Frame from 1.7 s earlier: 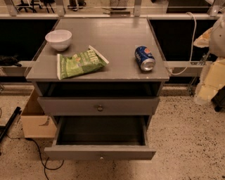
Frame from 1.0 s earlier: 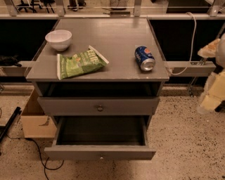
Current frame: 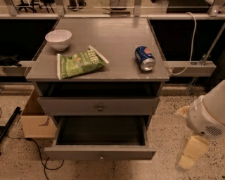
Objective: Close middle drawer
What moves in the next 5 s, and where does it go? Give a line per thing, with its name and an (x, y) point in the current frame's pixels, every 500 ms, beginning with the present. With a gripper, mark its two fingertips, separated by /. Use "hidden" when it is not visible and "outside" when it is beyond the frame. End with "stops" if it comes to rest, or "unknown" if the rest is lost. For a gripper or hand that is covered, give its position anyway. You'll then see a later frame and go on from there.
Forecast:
robot gripper: (175, 113)/(180, 170) (168, 119)/(174, 176) (166, 121)/(172, 178) (162, 138)/(169, 179) (158, 145)/(164, 179) (155, 148)/(158, 179) (154, 150)/(157, 179) (152, 153)/(155, 179) (144, 159)/(146, 179) (142, 159)/(142, 179) (136, 165)/(136, 179)

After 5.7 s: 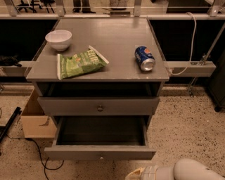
robot gripper: (126, 178)/(127, 179) (125, 179)/(125, 179) (126, 179)/(126, 179) (128, 179)/(128, 179) (130, 179)/(130, 179) (126, 179)/(126, 179) (127, 179)/(128, 179) (130, 178)/(130, 179) (130, 177)/(130, 179) (132, 174)/(133, 177) (132, 172)/(132, 175)

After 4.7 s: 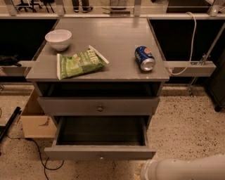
robot gripper: (134, 172)/(135, 175) (131, 172)/(131, 175) (129, 172)/(129, 175) (128, 172)/(128, 175) (126, 172)/(126, 174) (125, 172)/(125, 174) (128, 173)/(128, 175) (129, 172)/(129, 175) (130, 172)/(130, 174) stops

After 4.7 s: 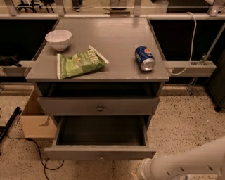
robot gripper: (132, 171)/(132, 174) (131, 170)/(131, 173) (130, 169)/(130, 172) (129, 169)/(129, 171) (128, 167)/(128, 169) (128, 168)/(128, 170) (128, 167)/(127, 169) (127, 166)/(127, 169) (126, 164)/(126, 166) (125, 162)/(124, 164) (125, 159)/(124, 164)

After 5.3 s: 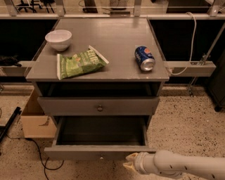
gray wooden drawer with knob: (101, 138) (101, 134) (102, 127) (102, 123) stops
robot gripper: (126, 158)/(123, 165) (127, 151)/(118, 171) (130, 139)/(116, 170) (126, 142)/(116, 165) (123, 145)/(115, 162) (128, 140)/(115, 168) (129, 139)/(115, 171) (124, 142)/(114, 163) (119, 144)/(114, 154) (118, 148)/(118, 151) (118, 144)/(117, 146)

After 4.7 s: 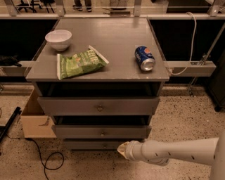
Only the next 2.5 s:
robot gripper: (118, 148)/(117, 150) (118, 142)/(117, 144) (119, 139)/(119, 141) (121, 137)/(120, 141) (123, 135)/(118, 145) (124, 133)/(116, 147)

